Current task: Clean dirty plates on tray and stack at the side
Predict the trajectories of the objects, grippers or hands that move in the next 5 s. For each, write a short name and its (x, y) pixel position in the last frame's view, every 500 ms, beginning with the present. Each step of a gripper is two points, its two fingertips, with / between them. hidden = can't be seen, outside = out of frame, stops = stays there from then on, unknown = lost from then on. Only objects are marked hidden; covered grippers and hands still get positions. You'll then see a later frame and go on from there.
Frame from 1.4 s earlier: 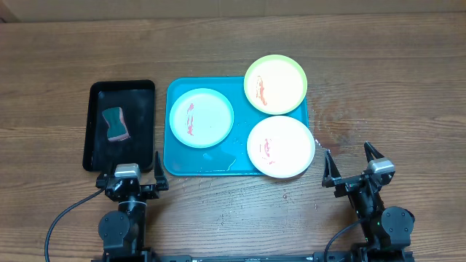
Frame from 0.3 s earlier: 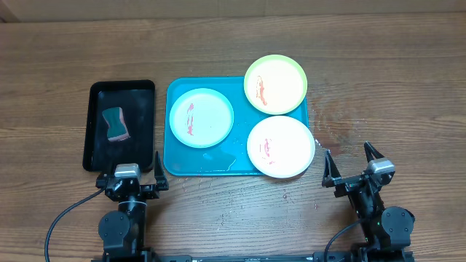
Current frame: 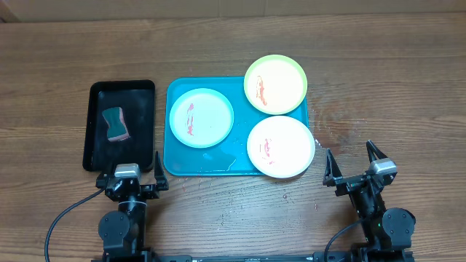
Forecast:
robot's left gripper: (116, 156)/(156, 153) (116, 156)/(156, 153) (118, 158)/(156, 153) (103, 156)/(146, 150) (95, 124)/(140, 114) (108, 95)/(148, 83) (82, 102)/(124, 88) (78, 103)/(119, 89) (89, 110)/(124, 99) (94, 119)/(114, 113) (102, 120)/(115, 116)
robot's right gripper: (329, 150)/(367, 143) (329, 151)/(366, 144) (327, 153)/(362, 148) (326, 134)/(362, 127) (312, 97)/(345, 94) (268, 82)/(294, 81) (229, 105)/(248, 104) (227, 113)/(236, 113) (232, 114)/(232, 114) stops

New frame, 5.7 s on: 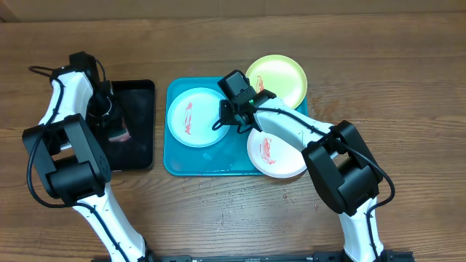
green and pink sponge: (116, 126) (116, 132) (147, 95) (181, 108) (198, 124) (191, 129) (185, 121) (204, 117) (199, 124) (207, 129) (217, 128)
robot's left gripper: (113, 128)/(120, 126) (116, 130)/(116, 130) (149, 90)/(149, 90) (183, 106)/(183, 106) (202, 123)/(202, 123) (192, 132)/(192, 132) (178, 115)/(178, 115) (220, 116)/(220, 116) (187, 114)/(187, 114) (212, 138)/(212, 138) (208, 112)/(208, 112)

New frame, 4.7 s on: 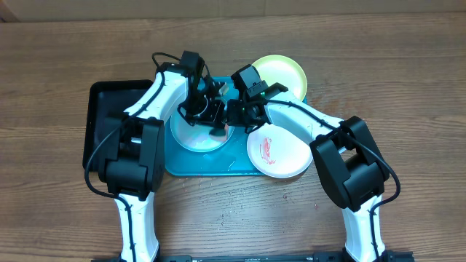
light blue plate: (202, 122) (203, 121) (203, 120) (202, 119) (202, 120) (209, 124) (229, 121) (237, 109) (233, 96) (229, 103) (267, 91)
green and pink sponge: (219, 130) (216, 128) (212, 126) (191, 118) (181, 101) (174, 93) (173, 92) (174, 93) (174, 95) (173, 97) (175, 99)
robot's left gripper: (222, 125)/(222, 125) (180, 117)/(181, 117) (199, 135)/(199, 135) (191, 113)/(191, 113) (171, 89)/(171, 89) (178, 86)/(178, 86) (173, 84)/(173, 84) (174, 88)/(174, 88) (174, 88)/(175, 88) (174, 89)/(174, 89) (174, 92)/(174, 92)
robot's right gripper: (235, 120)/(235, 120) (235, 119)/(235, 119) (235, 120)/(235, 120) (235, 120)/(235, 120) (231, 120)/(238, 121) (237, 129)/(237, 129) (265, 112)/(265, 112) (266, 107)/(266, 107) (263, 102)/(263, 102) (264, 108)/(264, 108) (281, 106)/(281, 106)

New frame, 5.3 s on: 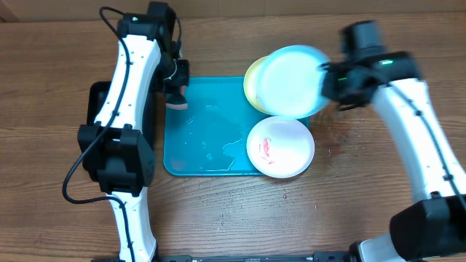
light blue plate: (293, 82) (351, 101) (347, 116) stops
white plate: (281, 146) (281, 146) (281, 146) (281, 146) (281, 146) (274, 144) (256, 137) (240, 133) (227, 133) (221, 133) (219, 132)
green and pink sponge: (177, 100) (189, 102) (195, 105) (191, 98) (186, 91) (184, 86) (184, 86) (184, 86) (185, 86) (186, 89) (190, 100)
robot's left gripper: (179, 92)/(179, 92) (191, 94)/(192, 94) (197, 98)/(197, 98) (212, 88)/(213, 88) (182, 75)/(182, 75) (182, 75)/(182, 75) (182, 75)/(182, 75) (183, 75)/(183, 75) (183, 75)/(184, 75) (183, 75)/(184, 75) (190, 91)/(190, 91)
robot's right gripper: (336, 93)/(336, 93) (382, 122)/(382, 122) (363, 127)/(377, 141) (351, 118)/(368, 131) (310, 139)/(325, 142) (310, 153)/(311, 153) (304, 145)/(304, 145) (258, 138)/(258, 138) (249, 140)/(253, 142) (247, 129)/(256, 130) (249, 134)/(256, 135)

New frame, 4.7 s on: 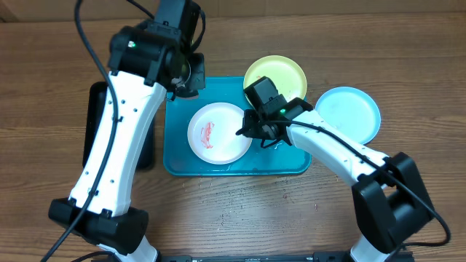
white plate: (221, 133) (218, 131) (216, 131) (213, 132) (212, 132) (211, 133) (210, 133) (209, 133) stops
green and pink sponge: (186, 90) (192, 109) (198, 121) (201, 130) (197, 135) (197, 137) (202, 136) (206, 135) (213, 137) (219, 139) (218, 138)
robot's left gripper: (185, 80)/(185, 80) (194, 100)/(194, 100) (195, 112)/(196, 112) (201, 125)/(202, 125) (201, 127)/(202, 127) (187, 136)/(187, 136) (209, 141)/(209, 141) (202, 131)/(202, 131) (187, 123)/(187, 123) (201, 132)/(201, 132) (222, 133)/(222, 133)
robot's right gripper: (249, 128)/(259, 128) (250, 132)/(251, 133) (249, 134)/(249, 134) (246, 135)/(246, 135) (243, 136)/(243, 136) stops

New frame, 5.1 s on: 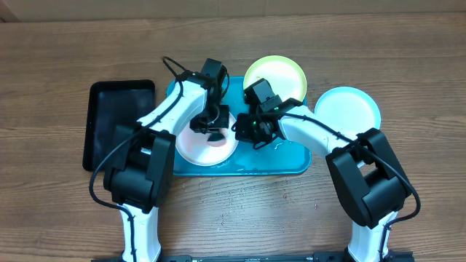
white plate: (207, 135) (208, 139) (209, 129) (209, 133) (209, 135) (208, 132) (214, 138) (221, 130) (220, 112) (223, 119) (226, 127)
green and pink sponge: (216, 136) (192, 146) (225, 139) (215, 142) (207, 138) (201, 123) (175, 98) (171, 95) stops
robot's left gripper: (213, 131)/(213, 131) (197, 144)/(198, 144) (226, 135)/(227, 135) (185, 130)/(185, 130) (232, 136)/(232, 136) (199, 116)/(199, 116) (173, 88)/(173, 88) stops
robot's right gripper: (239, 136)/(239, 136) (240, 137)/(240, 137) (241, 134)/(241, 134) (240, 135)/(240, 135) (241, 136)/(241, 136) (241, 135)/(241, 135) (248, 140)/(248, 140) (253, 126)/(253, 126) (252, 116)/(252, 116) (251, 116)/(251, 116) (276, 124)/(276, 124)

